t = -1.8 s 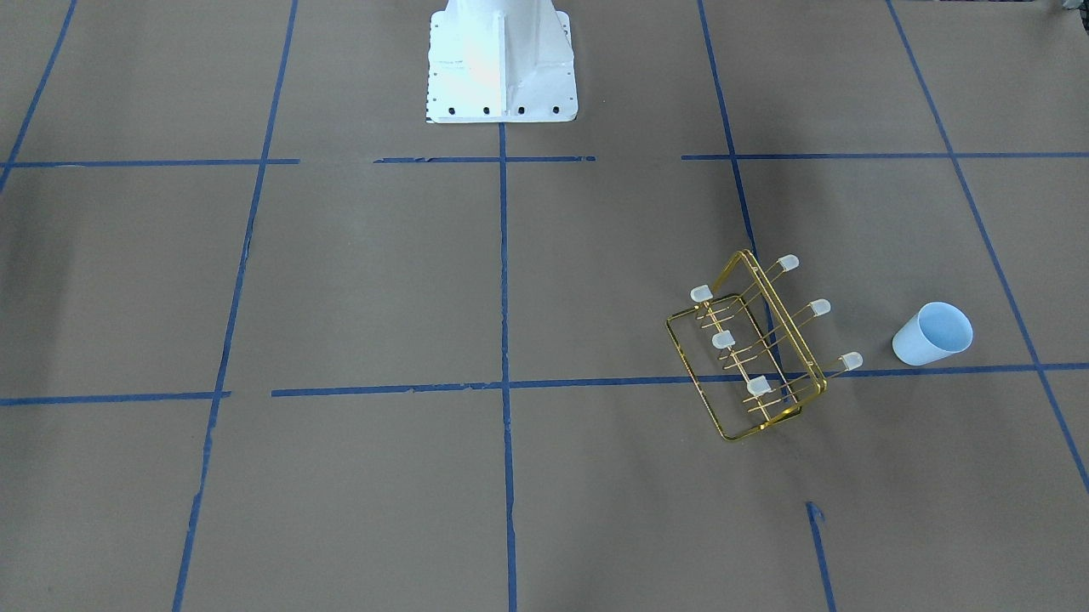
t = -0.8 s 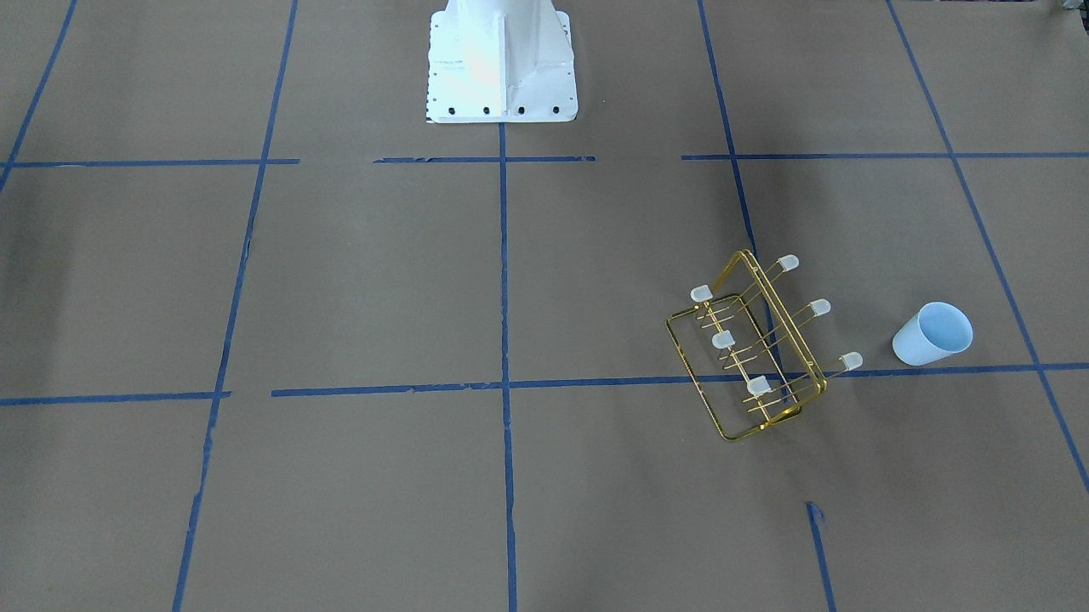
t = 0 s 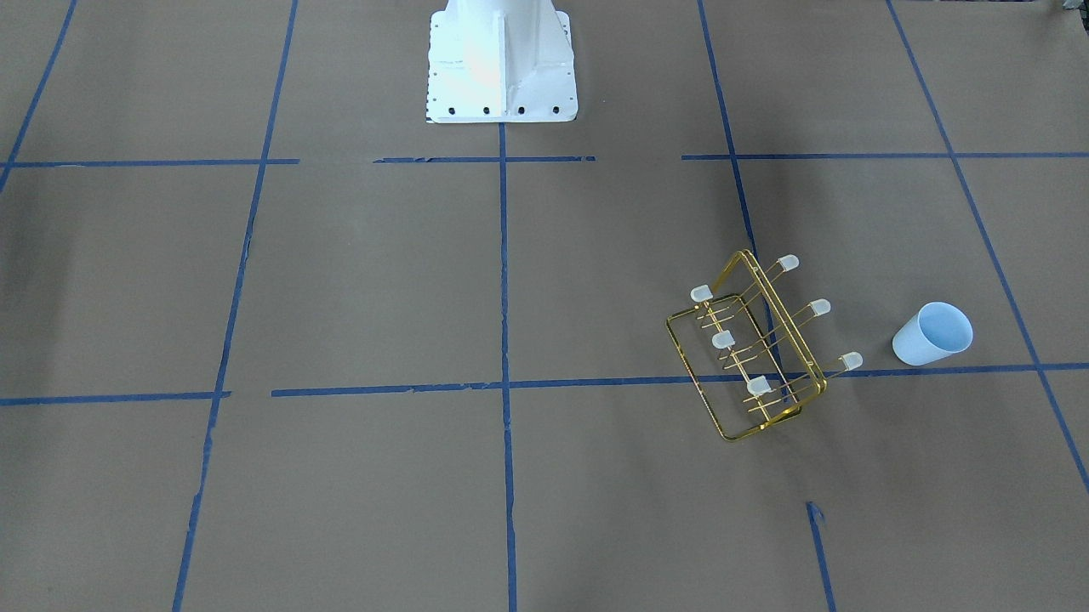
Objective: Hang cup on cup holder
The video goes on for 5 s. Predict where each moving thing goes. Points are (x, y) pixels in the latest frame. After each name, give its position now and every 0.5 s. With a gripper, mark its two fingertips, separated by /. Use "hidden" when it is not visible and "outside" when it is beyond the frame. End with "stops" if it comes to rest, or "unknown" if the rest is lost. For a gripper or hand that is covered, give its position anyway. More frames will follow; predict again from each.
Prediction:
robot's left gripper: outside outside outside outside outside/(1069, 278) (1057, 295)/(988, 297) (1002, 286)/(938, 284) (995, 286)/(935, 288) (988, 298)/(931, 302) (984, 306)/(926, 311) (978, 315)/(921, 320)

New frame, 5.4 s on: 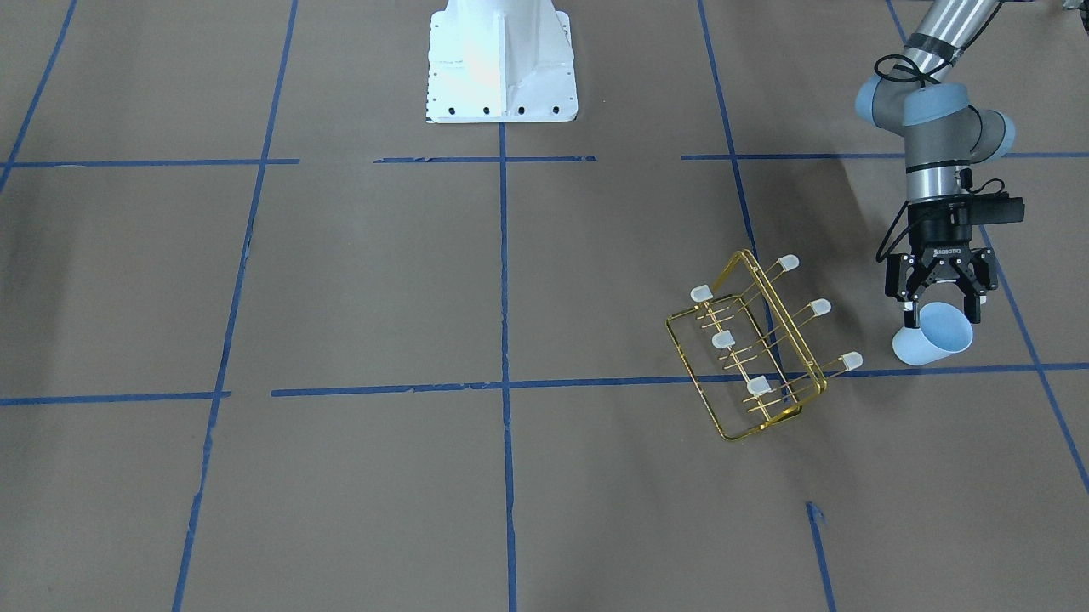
light blue cup: (932, 333) (932, 333) (932, 333) (933, 334) (934, 335) (936, 336) (937, 337) (938, 334) (938, 331) (949, 294) (944, 257)
robot's left gripper: (971, 322)/(914, 327) (961, 330)/(905, 335) (944, 332)/(889, 337) (944, 333)/(889, 338) (958, 342)/(902, 348) (954, 351)/(900, 359) (945, 355)/(896, 361) (940, 358)/(901, 364) (936, 358)/(899, 362) (949, 327)/(906, 328) (963, 286)/(913, 287)

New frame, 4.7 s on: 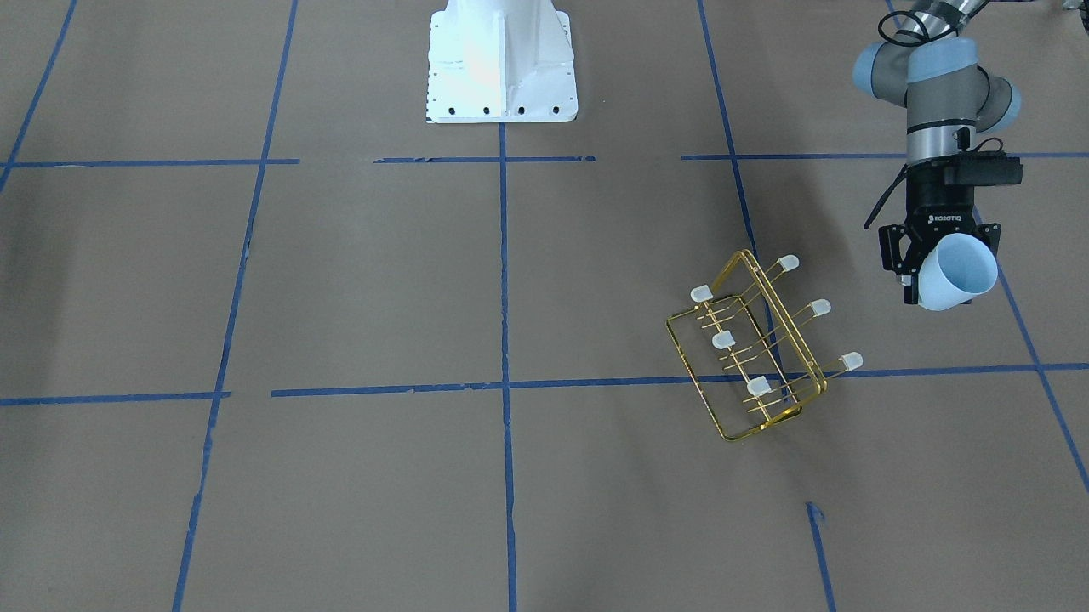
light blue cup: (956, 272) (935, 246) (936, 238) (941, 232) (928, 217) (909, 200) (888, 191) (860, 210) (843, 221) (829, 229) (818, 237)
robot's left gripper: (959, 306)/(913, 307) (951, 278)/(899, 279) (961, 269)/(906, 272) (997, 255)/(950, 269) (980, 225)/(958, 245) (960, 192)/(964, 212) (916, 186)/(942, 199) (882, 206)/(907, 220) (868, 221)/(893, 235) (850, 227)/(876, 240) (836, 237)/(863, 249)

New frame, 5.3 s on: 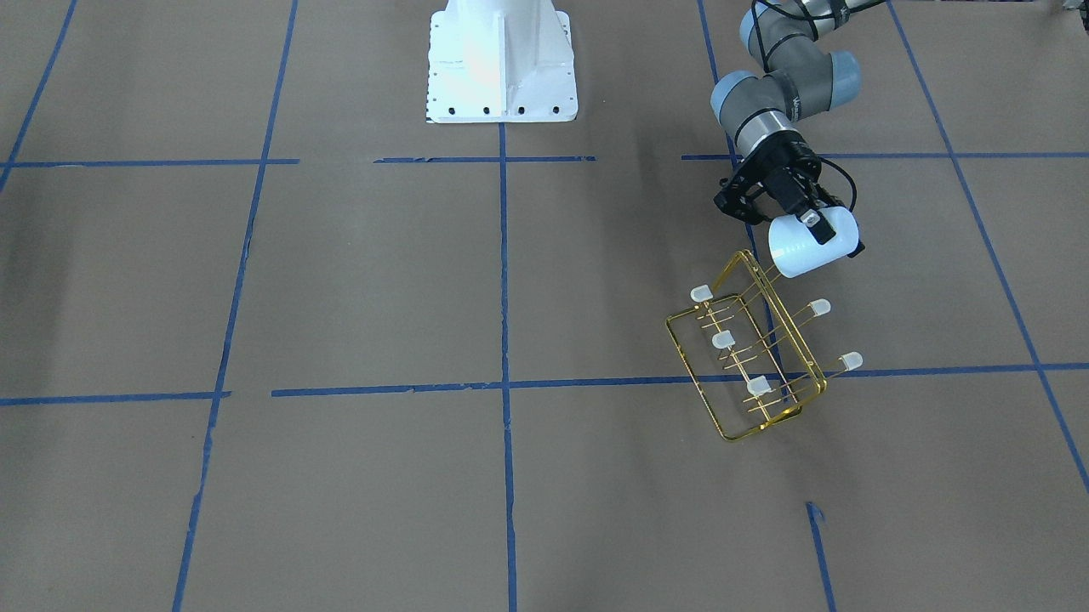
light blue cup: (812, 241) (799, 251) (789, 260) (783, 269) (777, 277) stops
robot's left gripper: (830, 242)/(857, 253) (814, 254)/(841, 264) (802, 260)/(830, 270) (790, 254)/(830, 267) (798, 249)/(838, 263) (854, 215)/(885, 237) (919, 183)/(917, 225) (948, 186)/(896, 232) (924, 210)/(847, 231) (884, 219)/(822, 213) (888, 242)/(831, 230)

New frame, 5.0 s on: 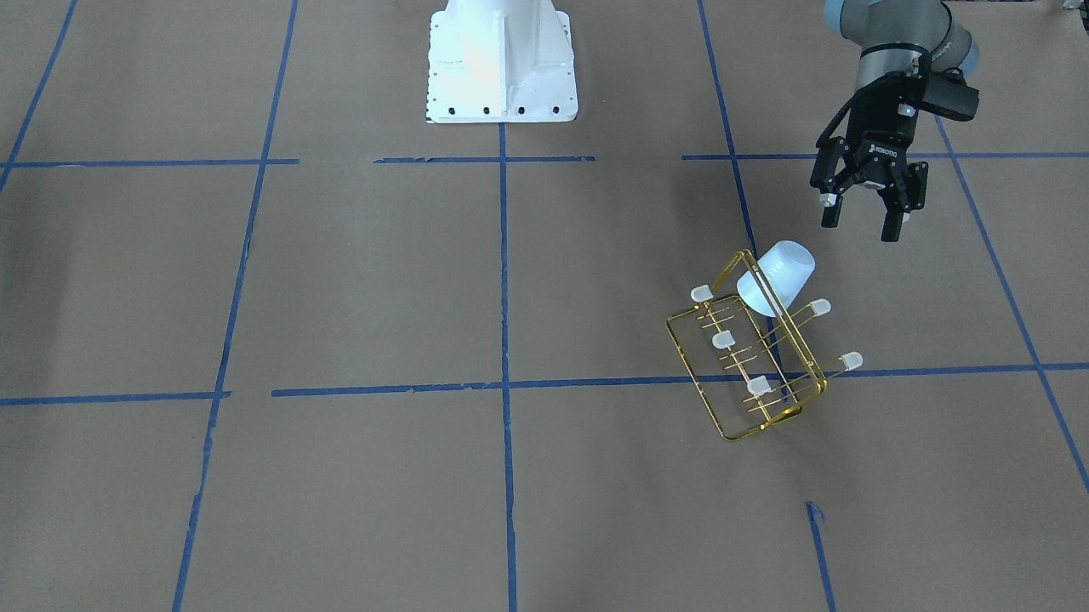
robot's left gripper: (887, 242)/(831, 229) (932, 260)/(869, 249) (981, 256)/(916, 246) outside/(1023, 251) outside outside outside outside outside stops

